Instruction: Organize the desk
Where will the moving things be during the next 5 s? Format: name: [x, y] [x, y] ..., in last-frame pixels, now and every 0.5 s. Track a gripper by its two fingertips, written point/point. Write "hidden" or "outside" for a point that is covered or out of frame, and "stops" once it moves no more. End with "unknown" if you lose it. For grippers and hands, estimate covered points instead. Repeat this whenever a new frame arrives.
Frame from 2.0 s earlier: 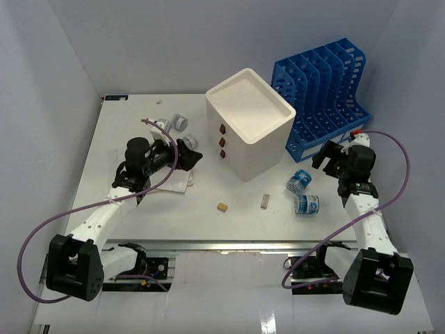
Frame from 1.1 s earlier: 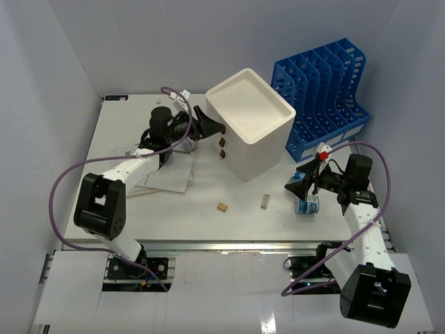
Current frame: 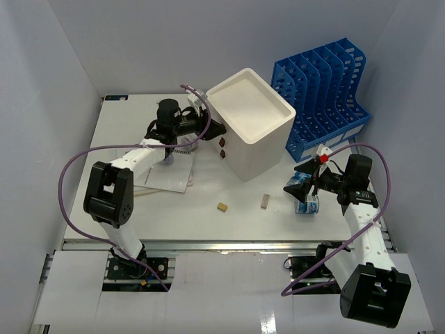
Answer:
white top drawer: [245, 120] [246, 120] [230, 130] [225, 133] stops
grey eraser: [265, 201] [265, 201] [265, 201] [265, 201] [265, 201] hidden hidden hidden [248, 198] [220, 141] [221, 145]
robot's left gripper: [222, 126]/[226, 130] [224, 128]/[224, 128] [207, 140]/[207, 140] [195, 142]/[203, 147] [180, 143]/[196, 153] [171, 167]/[188, 176] [167, 167]/[186, 175] [168, 167]/[186, 176] [170, 169]/[188, 176] [181, 181]/[195, 184] [185, 194]/[198, 191]
robot's right gripper: [284, 187]/[294, 168] [284, 187]/[294, 168] [283, 187]/[294, 169] [283, 188]/[294, 171] [272, 214]/[268, 191] [273, 211]/[261, 193] [269, 207]/[262, 197] [267, 204]/[264, 200] [255, 204]/[253, 199] [221, 147]/[222, 142] [219, 143]/[227, 128]

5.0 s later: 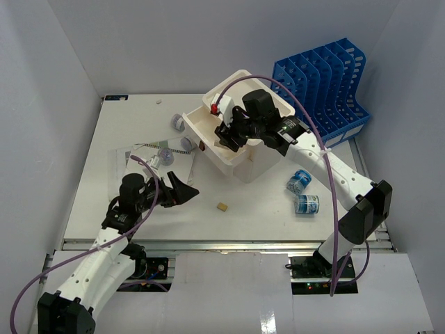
robot's left gripper: [185, 193]/[198, 191] [192, 203]/[206, 197] [197, 206]/[213, 196] [202, 205]/[218, 202] [209, 202]/[224, 208] [213, 200]/[226, 207] [213, 200]/[226, 207] [214, 196]/[228, 205] [210, 194]/[226, 205] [213, 197]/[228, 210] [214, 194]/[227, 204]
robot's right gripper: [220, 142]/[226, 130] [241, 158]/[248, 135] [276, 185]/[285, 168] [280, 186]/[289, 168] stops

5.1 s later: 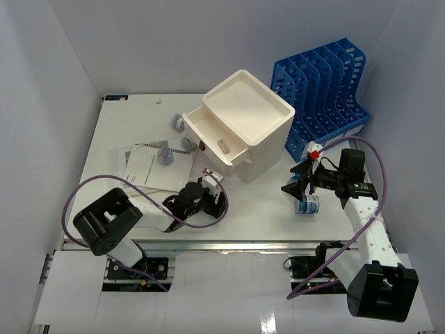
small yellow eraser: hidden [222, 207] hidden hidden hidden hidden hidden hidden hidden [213, 138] [213, 138]
robot's left gripper: [214, 194]/[228, 204] [213, 201]/[226, 212] [226, 200]/[243, 211] [219, 205]/[237, 210] [223, 205]/[229, 205] [222, 211]/[227, 211] [215, 206]/[220, 206] [212, 130]/[218, 129] [207, 127]/[223, 125] [193, 121]/[215, 120] [184, 161]/[196, 157]
robot's right gripper: [281, 187]/[290, 170] [281, 187]/[290, 170] [281, 187]/[290, 170] [281, 187]/[290, 170] [281, 187]/[290, 170] [281, 186]/[290, 169] [281, 186]/[290, 169] [282, 186]/[291, 169] [282, 186]/[291, 169] [282, 187]/[290, 169] [258, 158]/[264, 142]

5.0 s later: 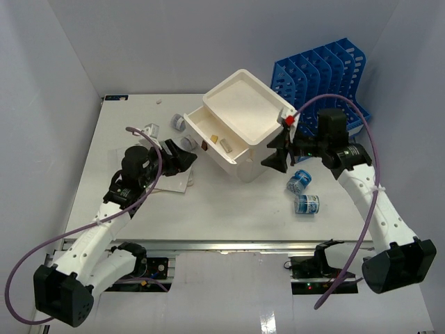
white top drawer: [227, 132] [227, 132] [229, 131] [242, 123] stops
white middle drawer: [243, 135] [243, 135] [243, 135] [243, 135] [243, 135] [243, 135] [243, 135] [238, 139] [231, 146] [228, 149] [227, 149]
robot's left gripper: [183, 158]/[196, 155] [198, 162]/[206, 159] [204, 152]/[211, 149] [219, 136]/[226, 134] [219, 137]/[229, 136] [216, 146]/[227, 154] [219, 142]/[227, 149] [223, 146]/[224, 146] [212, 158]/[212, 158] [208, 161]/[212, 163] [194, 151]/[210, 162]
robot's right gripper: [261, 162]/[266, 146] [232, 134]/[243, 121] [233, 131]/[236, 128] [233, 131]/[235, 128] [228, 137]/[237, 126] [232, 144]/[239, 128] [233, 147]/[239, 129] [233, 147]/[239, 129] [237, 144]/[245, 128] [242, 142]/[250, 125] [264, 138]/[275, 114]

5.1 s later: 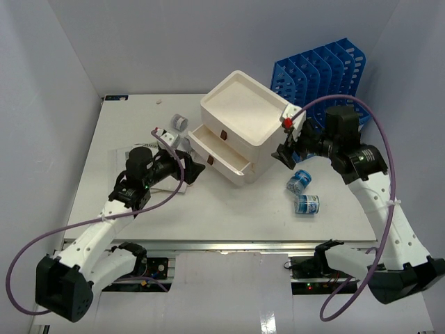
white middle drawer: [227, 150] [227, 150] [227, 150] [227, 150] [228, 149] [225, 150] [221, 152] stops
robot's left gripper: [187, 154]/[204, 165] [174, 160]/[193, 171] [185, 162]/[202, 167] [190, 165]/[202, 159] [205, 149]/[216, 141] [210, 157]/[218, 152] [199, 165]/[206, 160] [197, 165]/[212, 157] [196, 155]/[216, 147] [177, 162]/[197, 171] [173, 170]/[192, 180]
robot's right gripper: [272, 154]/[284, 131] [284, 191]/[298, 173] [267, 183]/[268, 164] [233, 158]/[237, 142] [233, 135]/[241, 119] [231, 135]/[237, 124] [231, 129]/[236, 122] [233, 133]/[243, 116] [251, 134]/[262, 107] [292, 188]/[309, 172] [296, 194]/[315, 184]

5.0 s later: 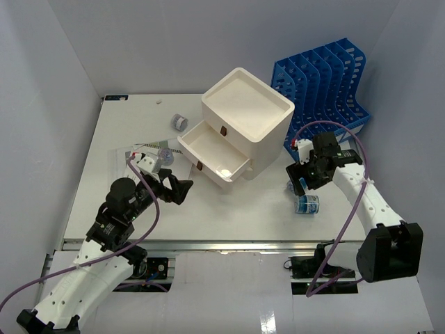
blue-labelled jar: [307, 204] [307, 204] [309, 206] [310, 206] [308, 204] [296, 197] [263, 180] [222, 166] [226, 161] stops
robot's left gripper: [172, 170]/[192, 180] [171, 170]/[191, 180] [171, 170]/[191, 180] [170, 169]/[191, 180] [170, 169]/[190, 180] [168, 168]/[189, 179] [163, 166]/[184, 176] [159, 165]/[181, 174] [159, 165]/[181, 174] [165, 166]/[186, 177] [217, 183]/[230, 195]
robot's right gripper: [296, 193]/[315, 184] [296, 199]/[315, 190] [299, 204]/[319, 196] [302, 209]/[321, 200] [303, 209]/[319, 201] [297, 200]/[310, 188] [259, 184]/[263, 165] [222, 169]/[231, 151] [224, 164]/[235, 146] [222, 164]/[233, 143] [295, 154]/[314, 137]

